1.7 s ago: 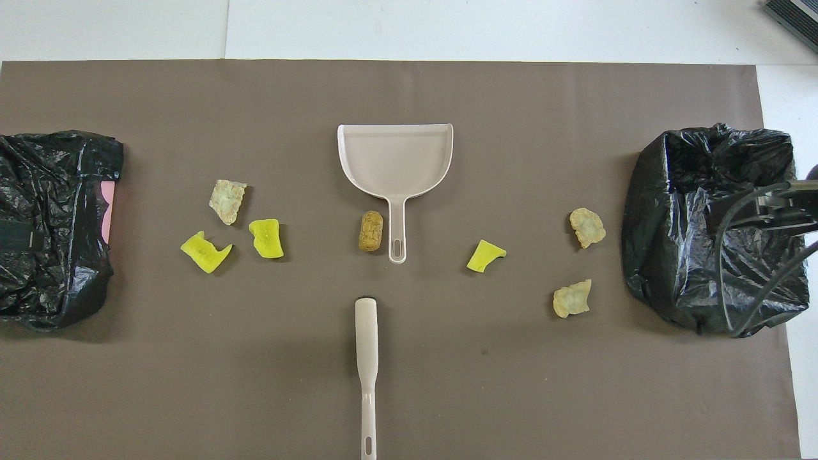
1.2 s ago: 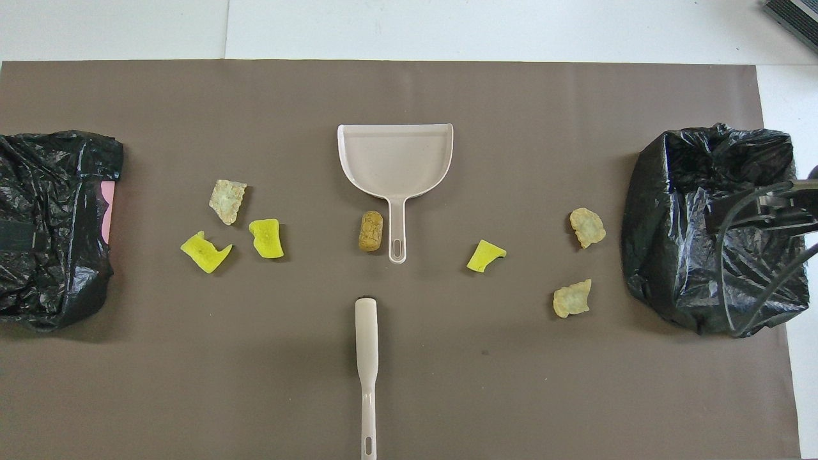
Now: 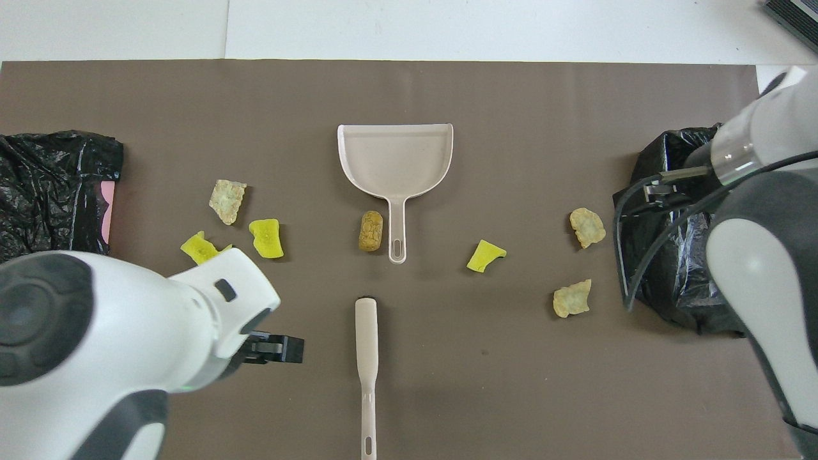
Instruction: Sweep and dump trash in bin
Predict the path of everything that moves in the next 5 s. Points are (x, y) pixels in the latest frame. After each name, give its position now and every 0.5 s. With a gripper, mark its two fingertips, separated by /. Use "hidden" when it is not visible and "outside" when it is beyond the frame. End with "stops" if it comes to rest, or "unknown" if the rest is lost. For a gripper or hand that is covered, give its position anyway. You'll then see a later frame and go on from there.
beige dustpan: (396, 167) (396, 167) (396, 167) (396, 167) (396, 167) (396, 167) (396, 167) (395, 167) (394, 162) (375, 180) (363, 210)
beige hand brush: (367, 371) (367, 371) (367, 371) (367, 371) (363, 373) (339, 378) (246, 325) (175, 284) (143, 265) (145, 265) (172, 267)
robot's left gripper: (286, 349)/(218, 344) (391, 414)/(335, 414) (398, 411)/(348, 414) (385, 407)/(344, 408) (377, 424)/(363, 424) (328, 414)/(313, 416) (258, 373)/(243, 376) (179, 322)/(164, 328) (152, 304)/(137, 309) (161, 309)/(147, 314) (198, 307)/(183, 310)
robot's right gripper: (684, 204)/(618, 211) (564, 185)/(508, 196) (475, 206)/(424, 215) (442, 219)/(393, 226) (433, 208)/(385, 214) (419, 217)/(375, 224) (414, 222)/(379, 228) (407, 229)/(392, 231) (409, 222)/(393, 224) (411, 224)/(399, 235) (428, 219)/(424, 234)

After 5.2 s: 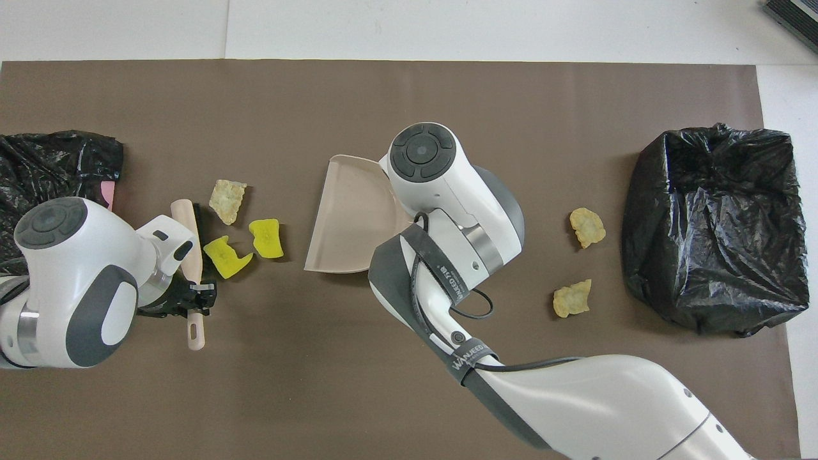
beige dustpan: (367, 221) (374, 226) (387, 232) (374, 227) (372, 234) (372, 238) stops
beige hand brush: (190, 266) (203, 257) (177, 247) (178, 244) (224, 256) (243, 264) (321, 277) (278, 231) (257, 210) (291, 236) (315, 262)
pale bread piece: (227, 201) (232, 200) (230, 199) (232, 199) (253, 198) (270, 198) (301, 204) (304, 201) (303, 201) (325, 223) (348, 249)
curved yellow scrap: (226, 258) (241, 257) (245, 257) (246, 257) (255, 261) (272, 269) (339, 290) (322, 290) (322, 290) (323, 290) (329, 288)
blocky yellow scrap: (266, 238) (266, 238) (266, 238) (267, 238) (276, 242) (292, 245) (354, 245) (355, 244) (355, 244) (357, 244) (381, 259)
robot's left gripper: (204, 307)/(190, 310) (220, 296)/(206, 300) (186, 301)/(172, 305) (182, 285)/(168, 285) (231, 299)/(217, 299) (287, 315)/(273, 314) (328, 322)/(315, 321) (269, 278)/(256, 276) (245, 244)/(232, 241) (280, 281)/(268, 276) (292, 318)/(278, 318)
robot's right gripper: (442, 217)/(440, 232) (458, 218)/(458, 234) (457, 219)/(457, 236) (443, 214)/(444, 231) (442, 219)/(443, 236) (442, 225)/(442, 241) stops

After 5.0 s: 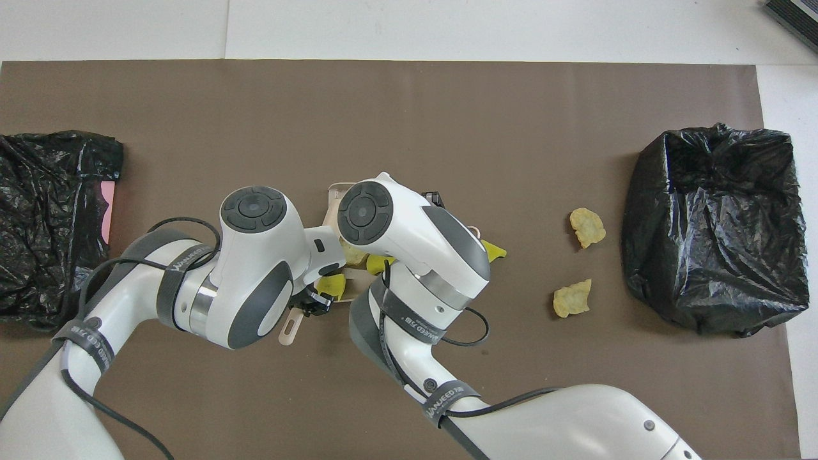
beige dustpan: (374, 241) (377, 242) (377, 245) (377, 245) (385, 224) (461, 199) (573, 189) (700, 185) (757, 184) (776, 198) (806, 220)
beige hand brush: (316, 263) (273, 306) (306, 324) (325, 323) (291, 306) (328, 343) (368, 356) (383, 359) (387, 362) stops
pale bread piece: (349, 250) (352, 252) (350, 248) (350, 242) (360, 221) (428, 196) (536, 187) (661, 184) (717, 184) (711, 201) (697, 233)
curved yellow scrap: (330, 287) (326, 291) (345, 280) (353, 271) (347, 256) (416, 240) (532, 232) (657, 228) (713, 226) (728, 239) (751, 263)
blocky yellow scrap: (382, 259) (385, 258) hidden hidden (397, 220) (470, 204) (583, 195) (709, 191) (766, 190) (778, 203) (785, 222)
robot's left gripper: (290, 319)/(276, 319) (275, 369)/(261, 372) (334, 385)/(320, 388) (335, 363)/(322, 365) (295, 345)/(281, 348) (336, 393)/(321, 395) (386, 400)/(372, 401) (398, 399)/(384, 400) (409, 403)/(386, 406) (397, 352)/(348, 366) (301, 278)/(251, 293)
robot's right gripper: (446, 228)/(447, 244) (451, 229)/(452, 245) (448, 233)/(449, 249) (449, 230)/(450, 246) (463, 211)/(463, 228) (539, 185)/(539, 204) (666, 164)/(669, 183) outside outside outside outside

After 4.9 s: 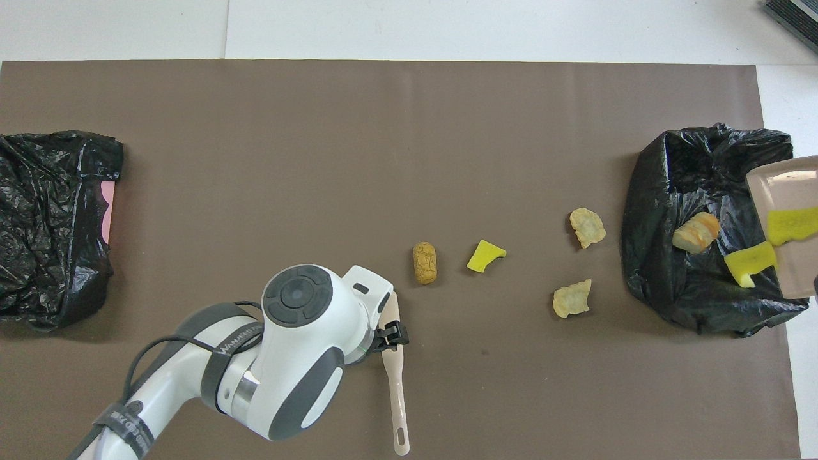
beige dustpan: (806, 222) (805, 215) (807, 220) (773, 222) (700, 206) (572, 175) (479, 152) (433, 146) (403, 151) (396, 153) (395, 156)
blocky yellow scrap: (792, 225) (762, 215) (744, 200) hidden hidden hidden (741, 197) stops
robot's left gripper: (331, 290)/(282, 305) (220, 261)/(164, 273) (156, 233)/(90, 244) (119, 210)/(45, 220) (107, 219)/(32, 224) (109, 229)/(34, 233) (108, 229)/(33, 233) (108, 229)/(34, 233) (108, 229)/(34, 233) (108, 229)/(33, 233) (108, 214)/(33, 217)
robot's right gripper: outside outside outside outside (687, 227)/(678, 244) (587, 233)/(573, 244) (520, 227)/(503, 234) (449, 218)/(433, 220) (407, 227)/(392, 227) (413, 215)/(378, 214) (421, 222)/(372, 222)

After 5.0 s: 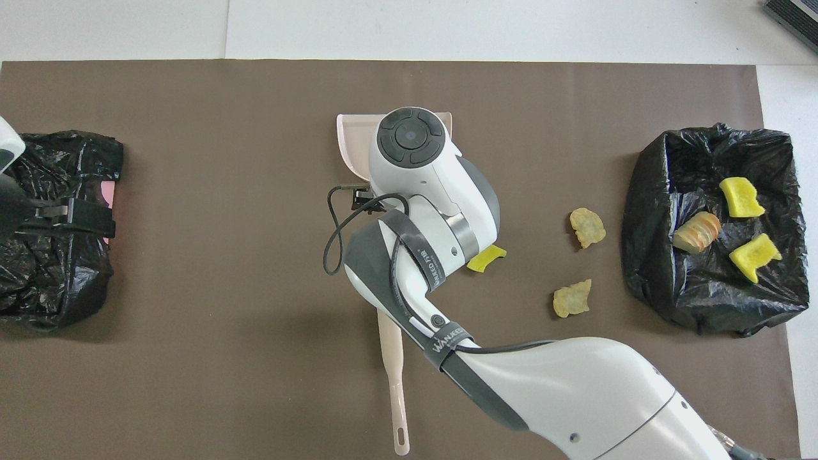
beige dustpan: (395, 156) (395, 156) (395, 156) (395, 156) (395, 156) (395, 157) (395, 158) (373, 158) (345, 169) (338, 218) (343, 248)
beige hand brush: (392, 363) (392, 363) (392, 363) (392, 363) (393, 363) (396, 360) (399, 358) (441, 332) (508, 300) (569, 309) hidden
robot's left gripper: (108, 212)/(34, 215) (172, 177)/(105, 175) (306, 187)/(251, 179) (388, 183)/(338, 179) (413, 202)/(366, 200) (403, 209)/(373, 208) (390, 207)/(374, 207) (339, 199)/(324, 193) (285, 212)/(274, 200) (266, 255)/(262, 240) (287, 289)/(283, 274)
robot's right gripper: (422, 224)/(372, 225) (420, 307)/(368, 311) (420, 375)/(370, 380) (423, 399)/(374, 403) (413, 405)/(393, 406) (408, 402)/(394, 402) (444, 381)/(429, 379) (487, 352)/(472, 352) (516, 335)/(501, 334) (587, 361)/(572, 357) (600, 396)/(585, 390)

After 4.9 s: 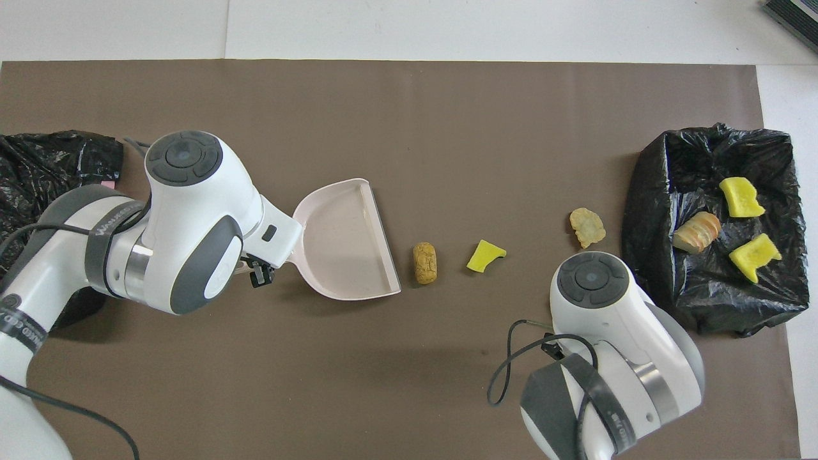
beige dustpan: (339, 241) (356, 269) stops
beige hand brush: hidden (566, 341) (516, 320) (445, 292) (434, 277) (474, 258) (578, 245) (602, 264) (548, 270) (470, 283) (422, 285)
brown nugget: (424, 262) (424, 262) (424, 262) (385, 268) (358, 279) (343, 286) stops
small yellow scrap: (484, 256) (484, 256) (471, 248) (413, 226) (379, 227) (359, 230) stops
rounded pale bread piece: (587, 227) (587, 227) (587, 227) (587, 227) (587, 227) (587, 227) hidden (569, 227) (519, 228) (440, 244) (380, 255)
angular pale bread piece: hidden (553, 293) (500, 275) (420, 248) (391, 258) (373, 266) (371, 267) (371, 266) (371, 266) (363, 269) (356, 271)
robot's left gripper: (281, 282)/(277, 267) (287, 296)/(283, 280) stops
robot's right gripper: (604, 395)/(589, 389) (561, 381)/(547, 375) (497, 351)/(484, 349) (427, 330)/(414, 331) (428, 324)/(415, 327) (539, 282)/(525, 283) (638, 283)/(622, 283) (620, 300)/(605, 301) (535, 311)/(522, 313) (447, 332)/(434, 336) (448, 324)/(435, 327)

